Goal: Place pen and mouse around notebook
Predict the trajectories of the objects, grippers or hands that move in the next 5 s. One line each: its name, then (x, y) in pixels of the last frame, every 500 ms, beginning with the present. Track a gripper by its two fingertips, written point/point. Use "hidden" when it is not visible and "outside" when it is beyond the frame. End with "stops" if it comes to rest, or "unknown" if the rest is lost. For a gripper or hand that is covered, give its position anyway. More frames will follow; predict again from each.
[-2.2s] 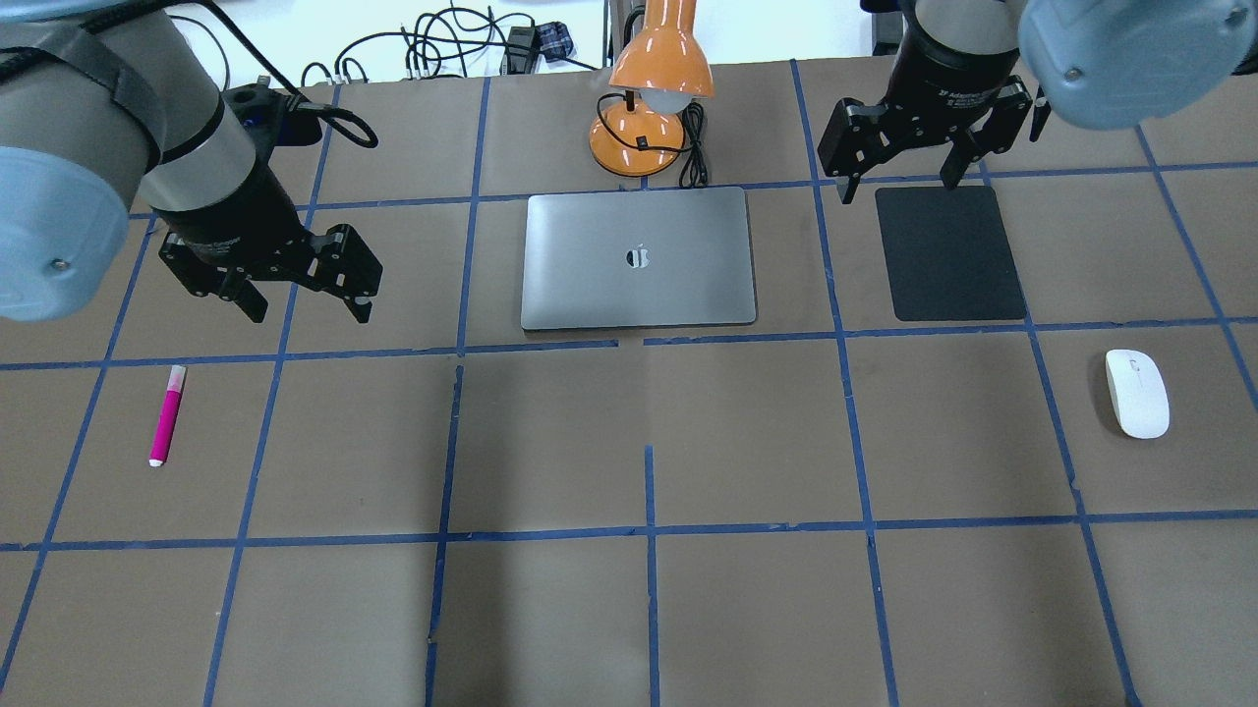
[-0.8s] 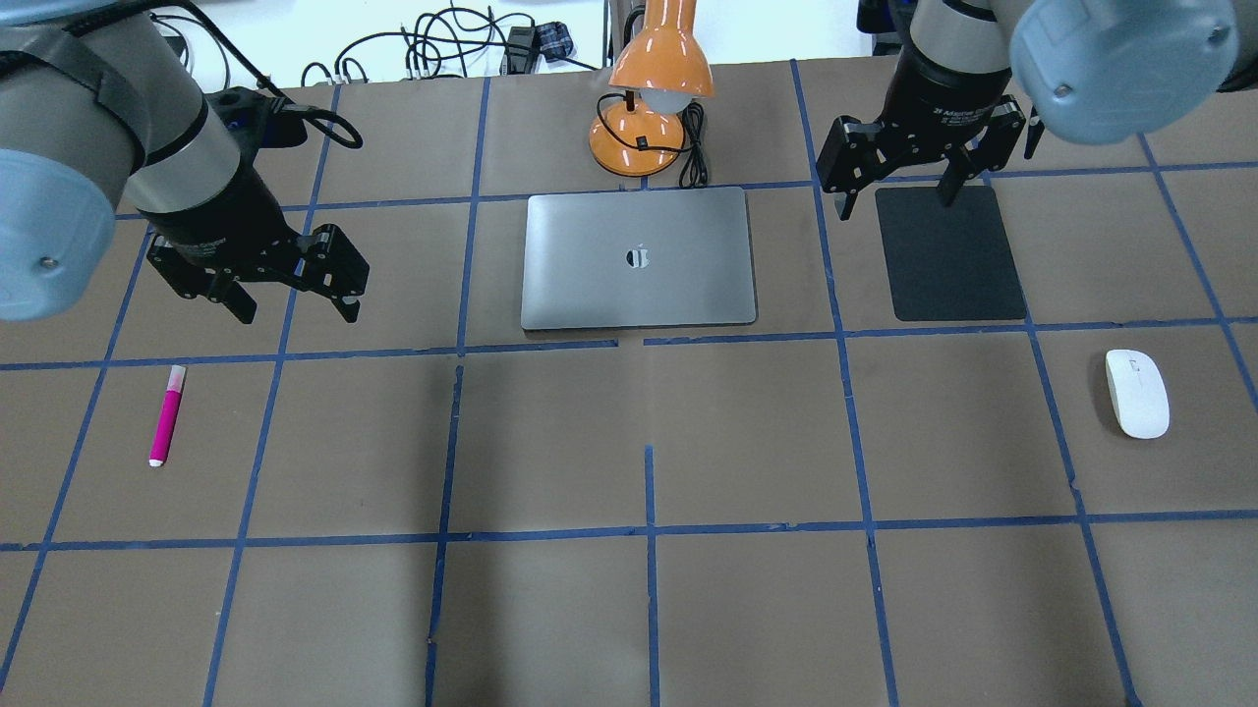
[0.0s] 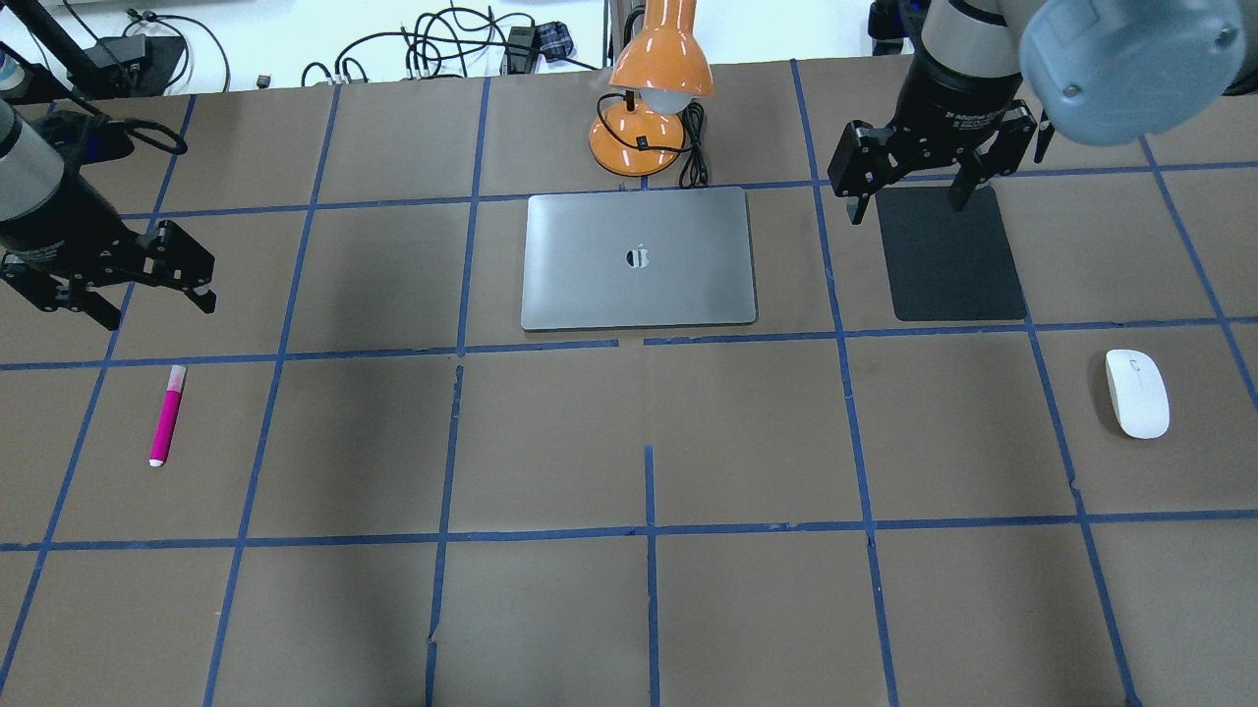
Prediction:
pink pen: (167, 414) (167, 414) (167, 414) (167, 414) (167, 414) (167, 414) (167, 414) (167, 413) (164, 402) (176, 373) (263, 342)
white computer mouse: (1136, 393) (1136, 393) (1136, 393) (1136, 393) (1136, 393) (1139, 391) (1141, 389) (1153, 342) (1099, 269) (991, 230) (949, 243)
robot's left gripper: (123, 324)/(211, 308) (85, 344)/(165, 331) (99, 381)/(172, 373) (122, 393)/(191, 386) (139, 400)/(194, 396) (152, 405)/(194, 402) (156, 406)/(192, 403) (168, 406)/(180, 405) (160, 395)/(171, 394) (164, 368)/(176, 365) (247, 331)/(258, 327)
robot's right gripper: (858, 216)/(952, 205) (985, 232)/(1077, 230) (1088, 306)/(1172, 305) (1115, 361)/(1197, 361) (1105, 388)/(1184, 391) (1103, 394)/(1179, 397) (1112, 395)/(1163, 397) (1137, 353)/(1192, 353) (1067, 258)/(1120, 256) (956, 235)/(1003, 233) (926, 248)/(972, 249)

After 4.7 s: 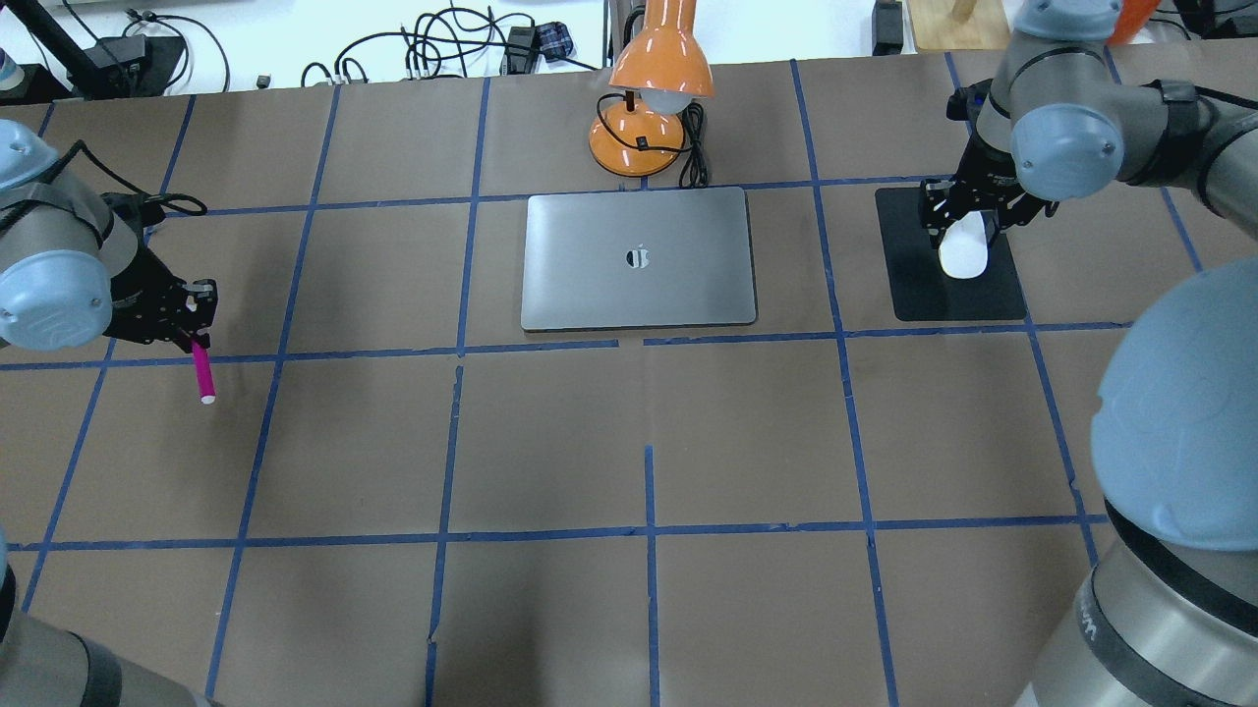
pink pen: (201, 355) (320, 330) (428, 341) (536, 356) (608, 370) (634, 384) (643, 391) stops
white computer mouse: (965, 238) (934, 249) stops
robot's left gripper: (193, 348)/(206, 344) (308, 322)/(320, 316) (446, 326)/(454, 317) (540, 349)/(546, 339) (596, 374)/(599, 363) (624, 391)/(626, 380) (629, 397)/(631, 386) (626, 406)/(630, 379) (573, 383)/(604, 327) (459, 311)/(524, 276) (361, 257)/(442, 243)
robot's right gripper: (937, 242)/(983, 242) (920, 249)/(971, 251) (916, 230)/(986, 233) (914, 183)/(989, 183) (865, 160)/(951, 157) (880, 184)/(978, 178) (899, 174)/(1004, 169) (887, 184)/(992, 178) (892, 186)/(996, 180) (891, 186)/(995, 180) (866, 203)/(967, 201)

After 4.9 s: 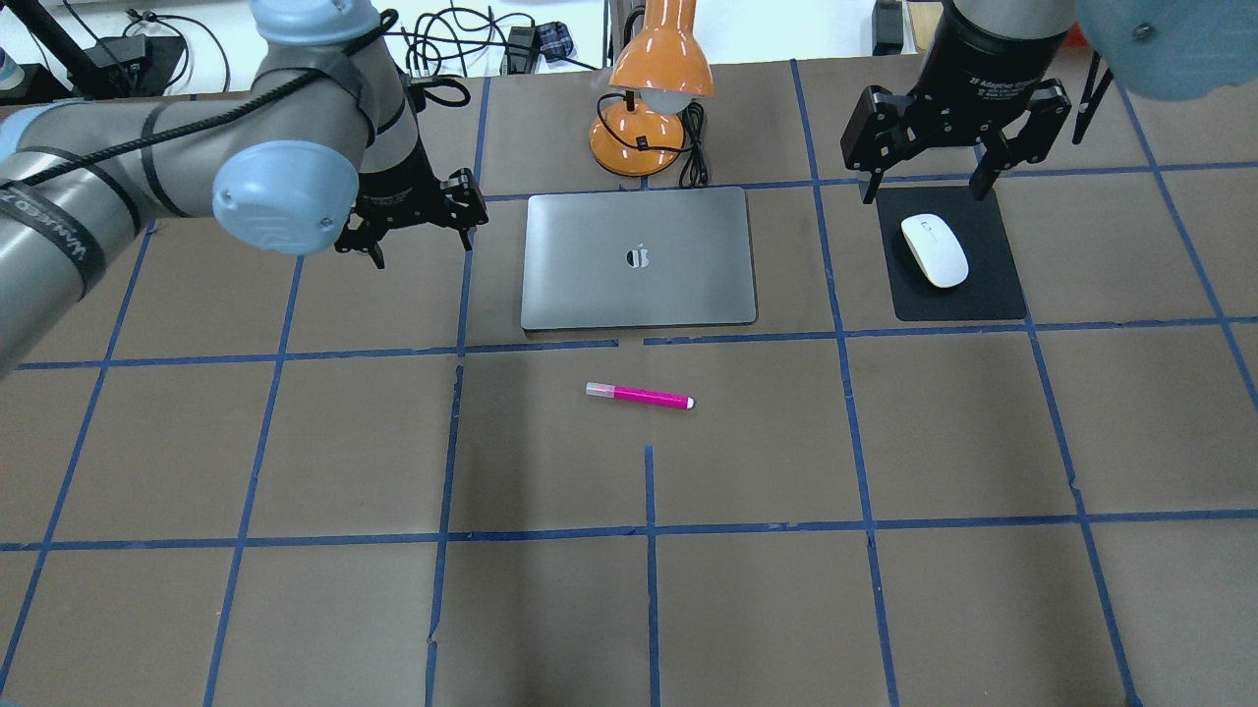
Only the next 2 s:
robot's left gripper: (385, 264)/(464, 247) (300, 245)/(391, 236) (284, 254)/(378, 246) (267, 264)/(362, 264) (263, 268)/(358, 269)

